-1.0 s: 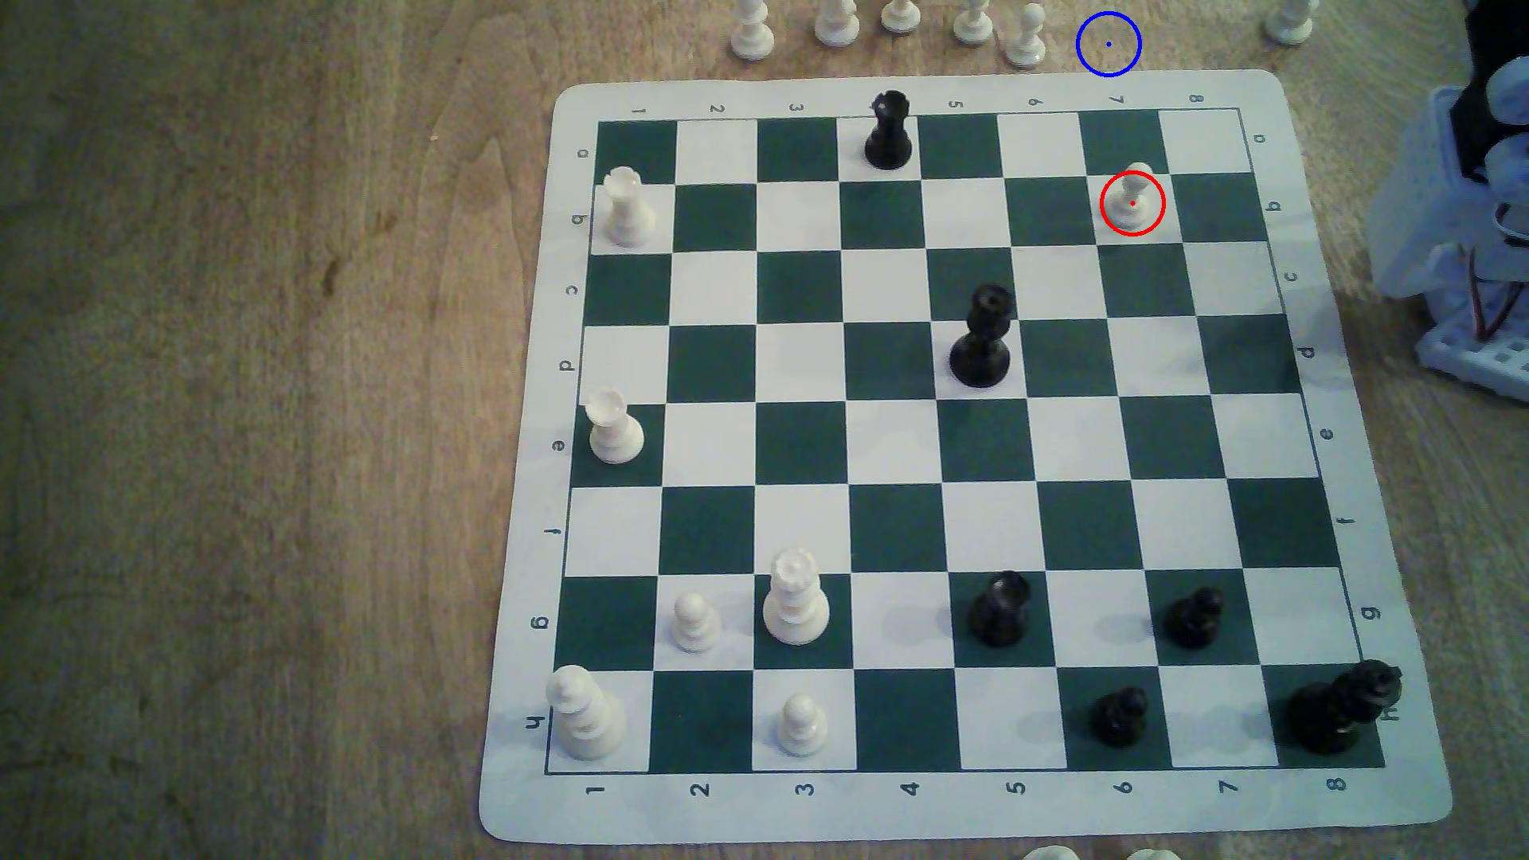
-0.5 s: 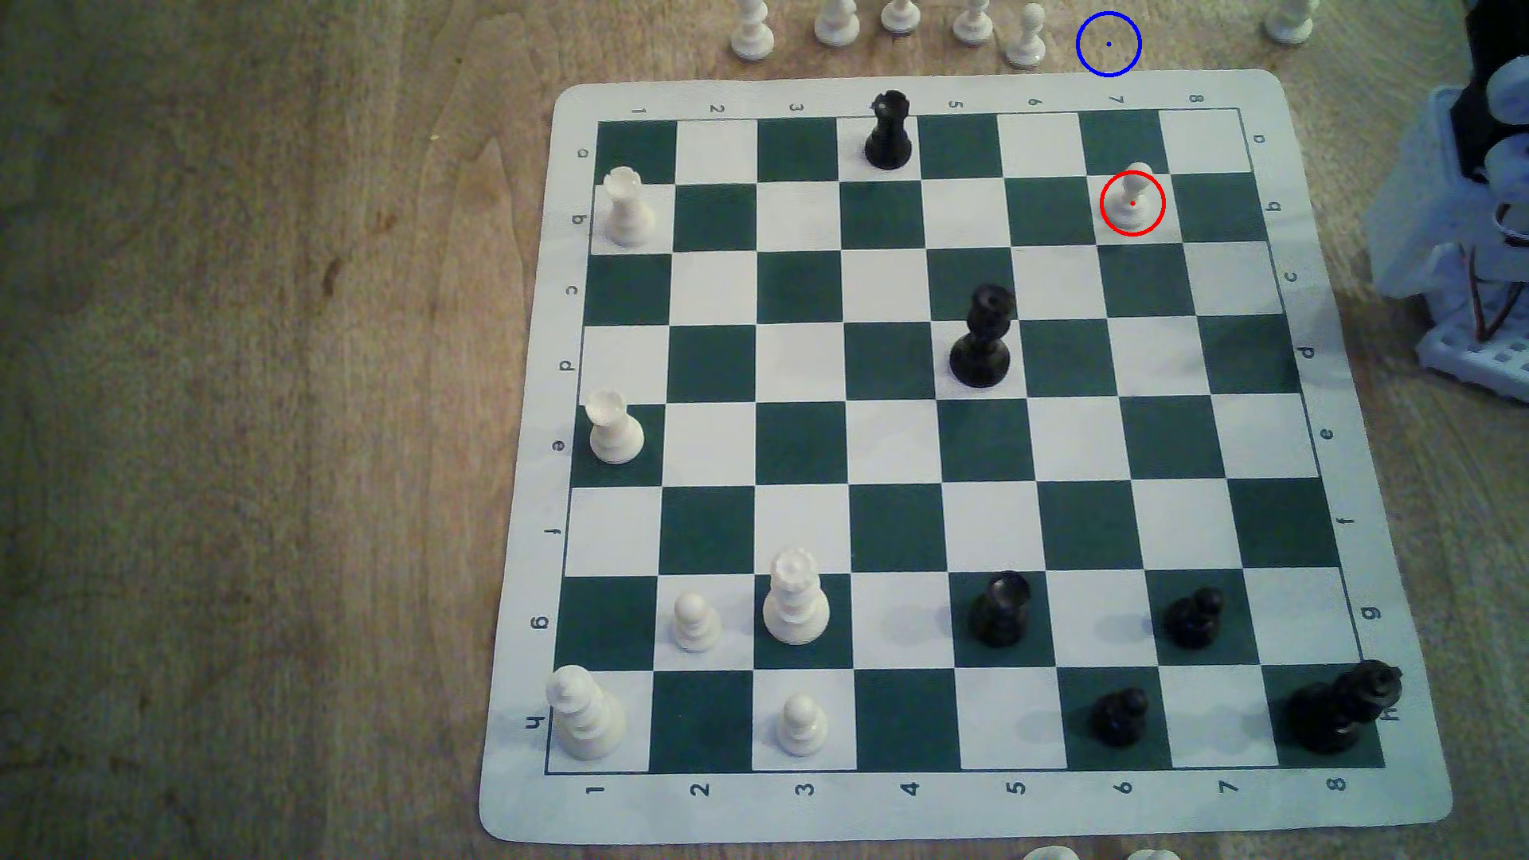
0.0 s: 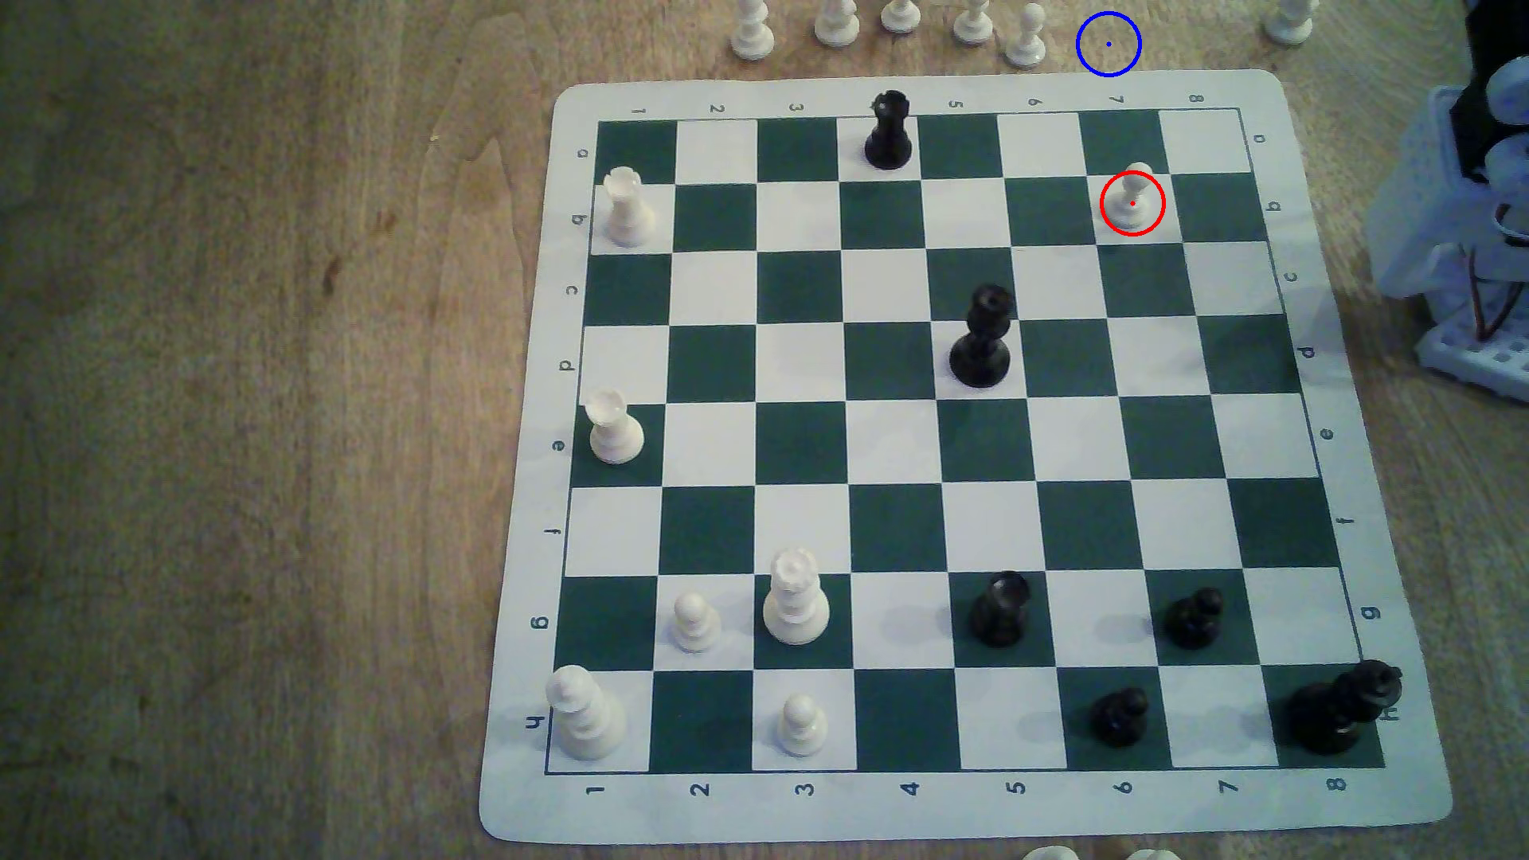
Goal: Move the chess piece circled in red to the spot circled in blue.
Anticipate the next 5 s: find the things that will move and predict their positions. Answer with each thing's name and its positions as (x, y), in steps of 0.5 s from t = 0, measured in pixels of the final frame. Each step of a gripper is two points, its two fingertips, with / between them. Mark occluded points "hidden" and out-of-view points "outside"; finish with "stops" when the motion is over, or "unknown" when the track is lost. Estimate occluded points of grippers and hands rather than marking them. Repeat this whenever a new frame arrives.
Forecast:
white pawn: (1135, 198) (1135, 198) (1135, 198) (1135, 198) (1135, 198) (1135, 198) (1135, 198) (1135, 198) (1135, 197) (1138, 154) (1145, 75)
gripper: outside outside (999, 72)/(1002, 20) (1129, 136)/(1131, 102) (1133, 177)/(1135, 143) (1127, 194)/(1129, 156) (1116, 204)/(1119, 168) (1110, 213)/(1113, 184) (1109, 214)/(1110, 203) (1107, 206)/(1107, 194) (1118, 72)/(1120, 60)

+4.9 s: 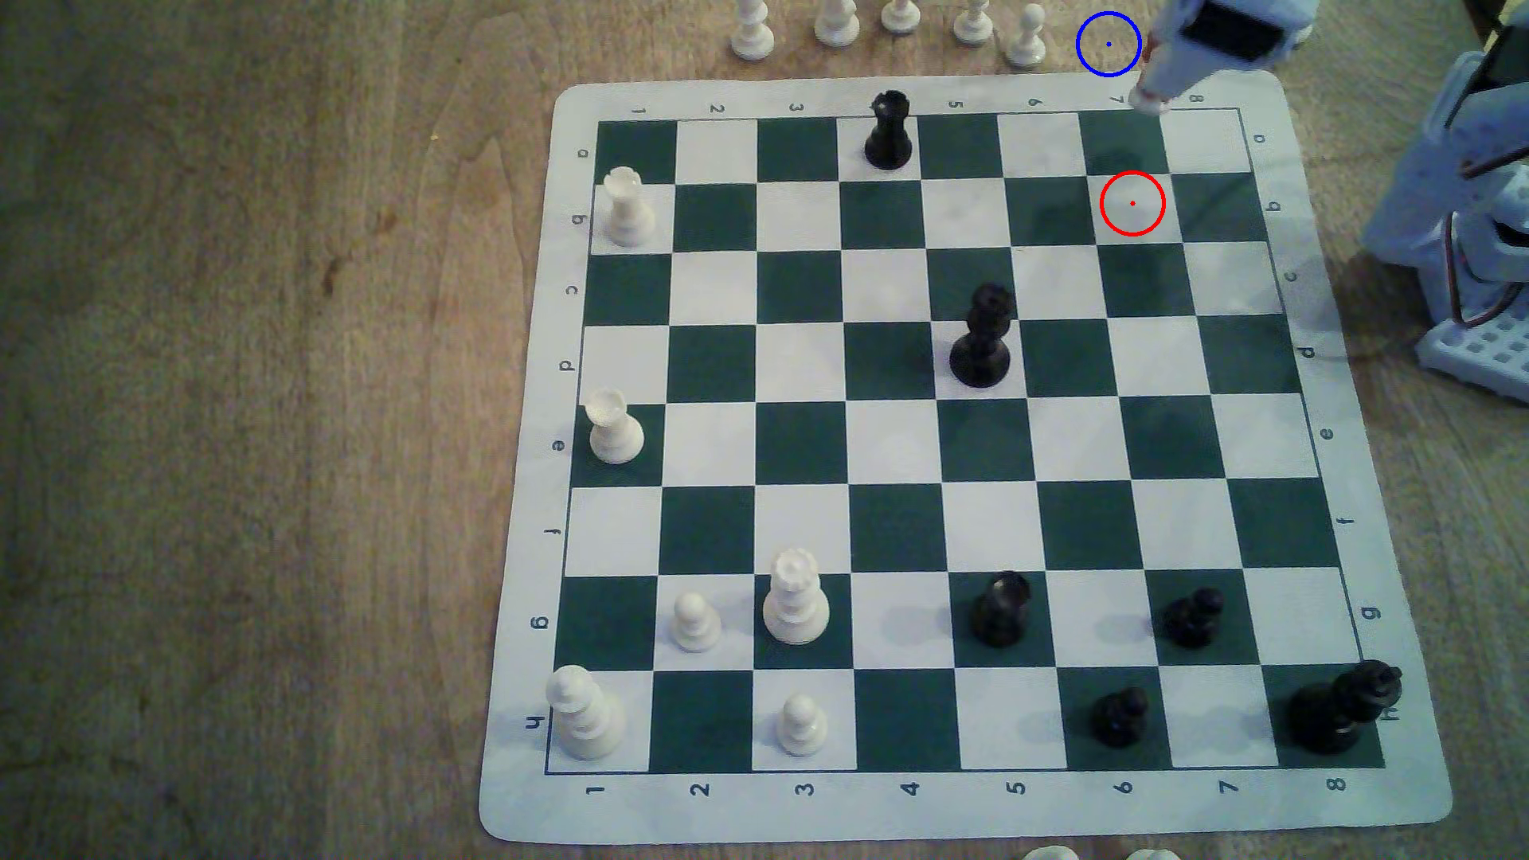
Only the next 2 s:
white pawn: (1151, 84) (1118, 41) stops
gripper: (1125, 103)/(1127, 92) (1097, 52)/(1100, 42) (1094, 53)/(1097, 43) (1088, 55)/(1091, 44) (1091, 67)/(1101, 24)

